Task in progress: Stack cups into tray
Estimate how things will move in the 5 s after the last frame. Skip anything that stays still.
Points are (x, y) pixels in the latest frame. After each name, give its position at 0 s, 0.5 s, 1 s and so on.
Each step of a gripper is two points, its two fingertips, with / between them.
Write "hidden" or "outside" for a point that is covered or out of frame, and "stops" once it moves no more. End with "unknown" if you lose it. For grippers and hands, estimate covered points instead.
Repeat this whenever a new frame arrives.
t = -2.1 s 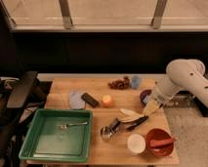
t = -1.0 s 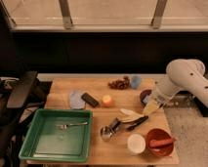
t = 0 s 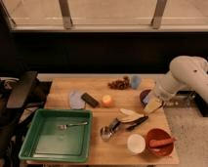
robot's right gripper: (146, 112)/(149, 96) (143, 103)/(146, 88) (140, 93)/(144, 79) (138, 86)/(142, 73) (138, 86)/(142, 73) (133, 89)/(136, 76) (132, 91)/(135, 77) (130, 91)/(134, 79) (130, 91)/(134, 79) (131, 92)/(135, 80) (131, 92)/(134, 84)

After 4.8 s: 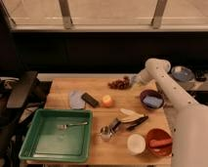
small blue cup: (136, 82) (135, 82) (134, 80) (133, 79) (128, 85) (124, 91) (123, 93) (123, 103) (126, 119) (138, 126) (140, 132)
robot's right gripper: (131, 93)/(135, 81) (131, 90)/(133, 86) (131, 86)/(132, 85) (132, 82)/(132, 81) (128, 91)/(128, 90) (124, 99)/(124, 98) (124, 100)/(124, 98) (124, 110)/(123, 109) (128, 127)/(127, 125) (140, 136)/(139, 135) (142, 142)/(141, 140)

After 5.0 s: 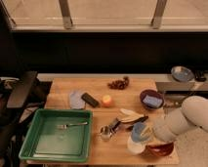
small blue cup: (140, 132) (139, 137) (139, 138) (137, 144) (137, 146) (136, 146) (136, 146) (135, 146) (132, 141) (128, 123) (117, 110)
white cup: (136, 144) (136, 144) (136, 145) (137, 145) (137, 146) (136, 146) (136, 147) (135, 146) (132, 142) (129, 124) (118, 111)
robot's right gripper: (142, 142)/(141, 140) (142, 149)/(140, 143) (146, 160)/(137, 137) (146, 160)/(136, 136) (146, 160)/(136, 136) (145, 164)/(135, 139) outside/(135, 144) (141, 165)/(133, 150) (135, 154)/(134, 150) (133, 134)/(132, 131) (121, 119)/(120, 115)

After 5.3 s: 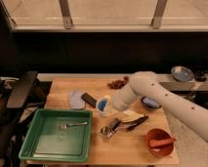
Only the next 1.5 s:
small blue cup: (104, 106) (96, 107) (95, 107) (89, 104)
white cup: (104, 107) (97, 108) (96, 108) (90, 106)
robot's right gripper: (107, 116)/(105, 112) (99, 116)/(97, 113) (99, 116)/(97, 113) (93, 113)/(92, 110)

